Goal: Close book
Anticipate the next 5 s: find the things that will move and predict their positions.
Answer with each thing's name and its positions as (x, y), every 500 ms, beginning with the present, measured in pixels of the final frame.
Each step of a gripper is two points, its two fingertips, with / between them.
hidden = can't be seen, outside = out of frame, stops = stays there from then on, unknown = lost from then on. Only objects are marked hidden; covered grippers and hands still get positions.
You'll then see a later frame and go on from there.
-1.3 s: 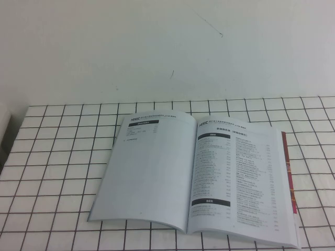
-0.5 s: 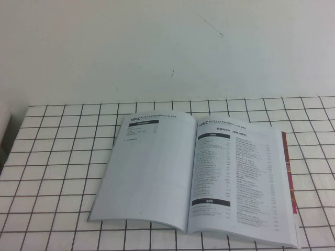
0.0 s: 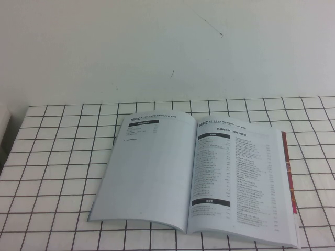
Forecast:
left gripper: outside outside outside outside (19, 192)/(17, 181) (55, 179)/(53, 170) (104, 164)/(103, 157) (108, 171)/(107, 164) (111, 173)/(110, 167) (114, 172)/(113, 166) (116, 171)/(116, 165)
right gripper: outside outside outside outside outside outside (260, 186)/(267, 199) (257, 197)/(264, 209) (254, 200)/(261, 212) (253, 200)/(259, 211) (251, 199)/(258, 210)

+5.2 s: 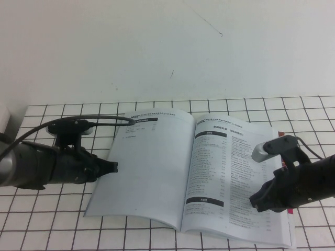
paperback catalogue book: (192, 176) (207, 177) (222, 178) (234, 179) stops
left gripper: (117, 170)/(117, 164) (111, 165)/(111, 157) (105, 160)/(104, 149) (100, 156)/(98, 143) outside outside outside outside outside outside outside
right gripper: (250, 199)/(257, 209) (279, 184)/(284, 192) (308, 168)/(312, 175) (331, 156)/(334, 161) outside outside outside outside outside outside outside

